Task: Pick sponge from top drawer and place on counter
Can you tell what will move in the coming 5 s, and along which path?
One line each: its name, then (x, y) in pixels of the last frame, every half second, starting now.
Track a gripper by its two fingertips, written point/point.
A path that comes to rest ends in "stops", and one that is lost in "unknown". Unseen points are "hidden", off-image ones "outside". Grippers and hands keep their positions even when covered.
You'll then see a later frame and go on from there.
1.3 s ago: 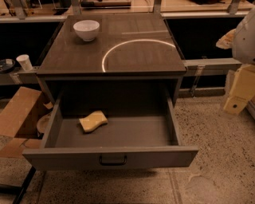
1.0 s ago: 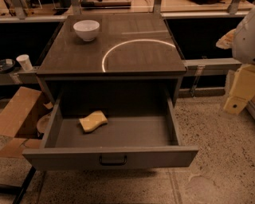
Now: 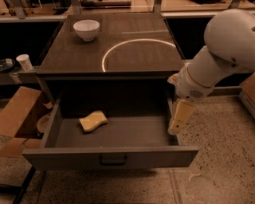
robot gripper: (172, 133)/(168, 80) (159, 134)/(154, 87) (144, 130)/(138, 87) (130, 125)/(125, 83) (122, 121)/(117, 79) (115, 121)/(111, 80) (114, 131)/(110, 93) (107, 133)/(103, 95) (103, 133)/(99, 95) (100, 133)/(97, 96) (98, 132)/(94, 98)

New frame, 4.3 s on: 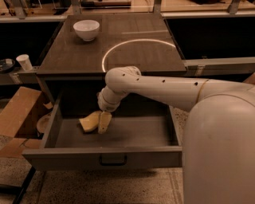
yellow sponge: (93, 121) (93, 121) (93, 120) (91, 120) (88, 122) (86, 120) (84, 118) (86, 95) (85, 74) (84, 58) (86, 51)
robot gripper: (101, 133)/(98, 95) (98, 132)/(95, 98) (97, 128)/(94, 106) (96, 126)/(92, 113) (93, 127)/(90, 115) (92, 125)/(88, 112) (90, 124)/(86, 109) (91, 102)/(88, 87) (90, 81)/(87, 66) (90, 65)/(87, 50) (91, 58)/(88, 43)

